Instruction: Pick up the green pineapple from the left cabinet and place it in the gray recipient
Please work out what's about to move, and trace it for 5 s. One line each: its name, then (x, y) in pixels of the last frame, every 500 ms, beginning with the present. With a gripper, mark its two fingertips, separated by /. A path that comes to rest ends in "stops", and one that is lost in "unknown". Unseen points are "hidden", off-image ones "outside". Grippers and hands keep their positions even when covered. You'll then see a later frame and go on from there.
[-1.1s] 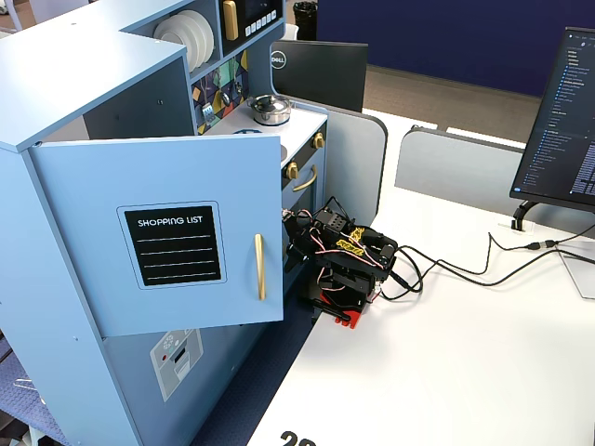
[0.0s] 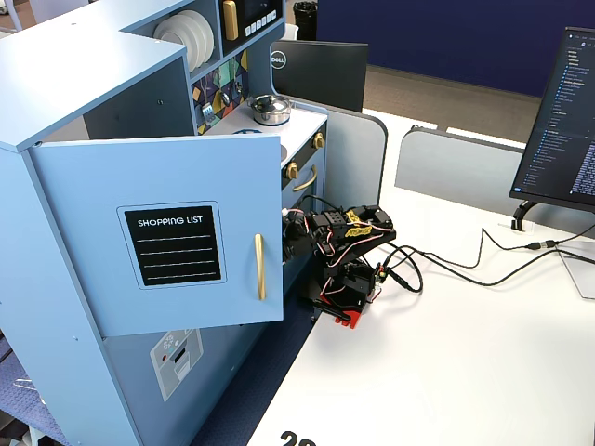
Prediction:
black robot gripper: (260, 270)/(256, 265) (229, 261)/(223, 245) (201, 255)/(196, 235) (192, 250)/(189, 236) (184, 245)/(182, 238) (233, 225)/(232, 217) (244, 181)/(244, 173) (255, 202)/(253, 195) (265, 223)/(261, 216) (275, 243)/(270, 238) (278, 277)/(273, 272)

